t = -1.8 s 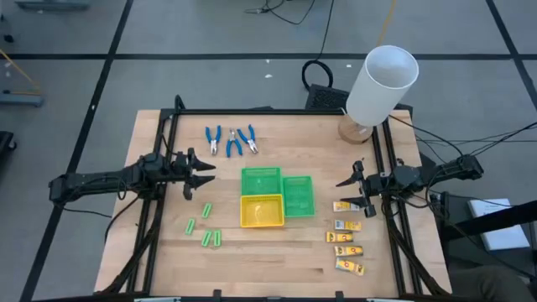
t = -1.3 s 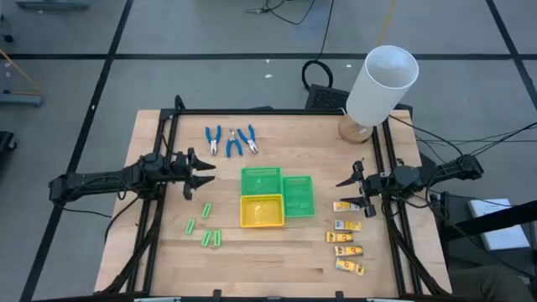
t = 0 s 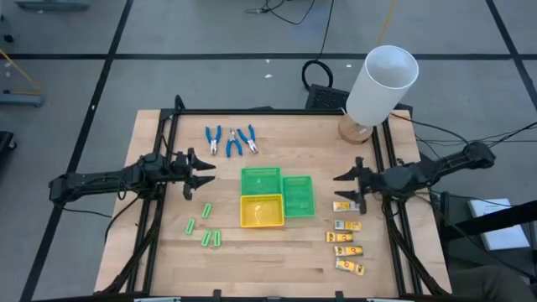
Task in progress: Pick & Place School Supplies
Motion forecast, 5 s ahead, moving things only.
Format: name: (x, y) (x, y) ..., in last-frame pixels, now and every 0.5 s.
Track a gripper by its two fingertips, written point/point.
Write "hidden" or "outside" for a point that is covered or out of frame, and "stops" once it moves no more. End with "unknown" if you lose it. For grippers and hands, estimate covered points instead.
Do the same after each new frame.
yellow glue tube: (346, 206) (346, 206) (346, 206) (346, 206) (346, 206) (346, 206) (346, 205) (346, 204) (345, 204) (339, 207) (328, 211)
robot's right gripper: (334, 191)/(334, 179) (342, 203)/(343, 189) (349, 213)/(350, 198) (352, 212)/(353, 198) (350, 212)/(351, 202) (349, 212)/(350, 203) (349, 211)/(350, 203) (348, 212)/(349, 203) (347, 211)/(347, 203) (338, 214)/(337, 206) (326, 218)/(324, 209)

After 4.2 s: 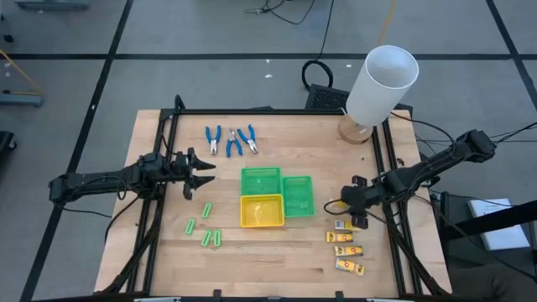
yellow glue tube: (345, 205) (334, 208) (325, 210) (319, 207) (313, 204) (303, 191) (299, 187) stops
robot's right gripper: (344, 212)/(344, 204) (333, 216)/(332, 208) (324, 218)/(321, 209) (320, 216)/(317, 206) (308, 212)/(306, 202) (301, 192)/(301, 183) stops

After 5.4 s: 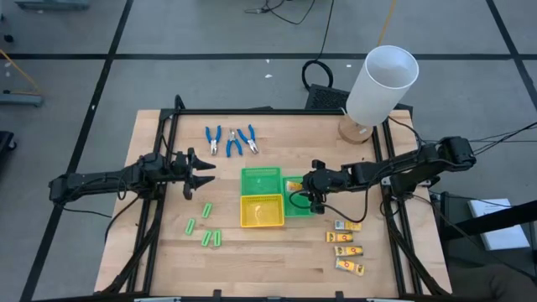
yellow glue tube: (347, 226) (347, 226) (347, 226) (347, 226) (347, 226) (347, 226) (347, 225) (346, 221) (344, 218) (343, 214) (341, 210)
robot's right gripper: (298, 193)/(299, 184) (298, 193)/(299, 184) (299, 195)/(300, 183) (299, 197)/(299, 184) (308, 212)/(305, 198) (340, 221)/(340, 208) (354, 230)/(355, 218) (350, 235)/(349, 224) (345, 223)/(345, 214) (341, 215)/(342, 209) (340, 212)/(341, 206)

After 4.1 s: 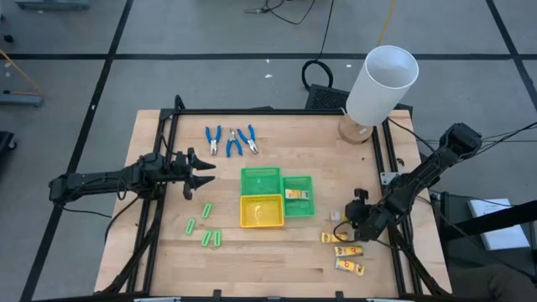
yellow glue tube: (344, 217) (342, 213) (341, 209) (339, 206) (330, 204) (321, 206) (313, 206) (306, 203) (297, 205) stops
robot's right gripper: (343, 219)/(344, 211) (341, 215)/(341, 208) (339, 211)/(340, 206) (337, 209)/(338, 204) (328, 208)/(328, 202) (319, 206)/(319, 200) (309, 209)/(309, 202) (303, 207)/(302, 200) (293, 206)/(293, 200) (296, 206)/(296, 200) (298, 206)/(298, 199)

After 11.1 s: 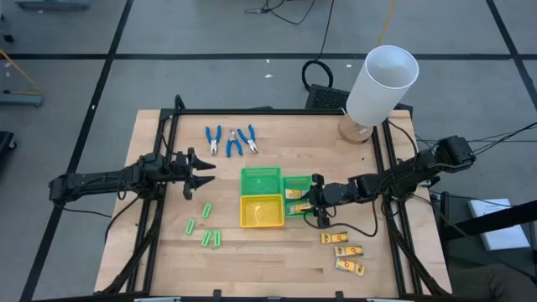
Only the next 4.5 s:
yellow glue tube: (348, 251) (348, 251) (348, 251) (355, 253) (366, 256) (377, 259) stops
robot's right gripper: (299, 208)/(298, 198) (299, 208)/(298, 198) (301, 230)/(296, 220) (335, 265)/(330, 253) (353, 266)/(352, 256) (360, 257)/(361, 247) (370, 247)/(373, 238) (382, 247)/(385, 237) (377, 240)/(378, 230) (371, 230)/(373, 222)

